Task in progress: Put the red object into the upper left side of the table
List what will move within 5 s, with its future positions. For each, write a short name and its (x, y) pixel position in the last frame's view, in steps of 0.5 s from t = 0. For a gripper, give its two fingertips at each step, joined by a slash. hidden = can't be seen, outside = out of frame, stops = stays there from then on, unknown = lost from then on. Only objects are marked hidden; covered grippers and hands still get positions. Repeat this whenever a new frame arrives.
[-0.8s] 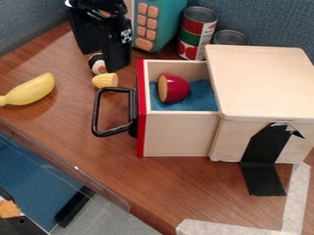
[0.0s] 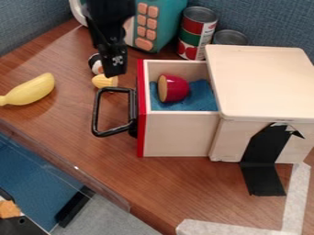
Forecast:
black robot gripper: (116, 75)/(105, 53) (135, 89)/(131, 65) (158, 86)/(151, 62) (177, 87)/(167, 62) (181, 99)/(169, 71) (183, 106)/(171, 79) (187, 104)/(178, 87) (185, 98)/(178, 86) (183, 94)/(174, 78) (182, 92)/(170, 69) (183, 102)/(171, 76)

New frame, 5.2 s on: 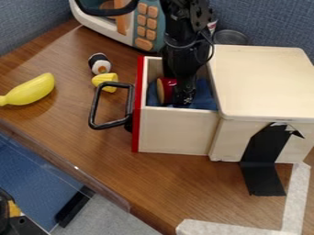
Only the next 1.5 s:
red toy sweet potato half: (172, 91) (167, 84) (147, 41) (113, 24)
black robot gripper: (184, 106)/(172, 80) (176, 96)/(168, 76) (157, 51)/(148, 32) (123, 30)/(112, 13)

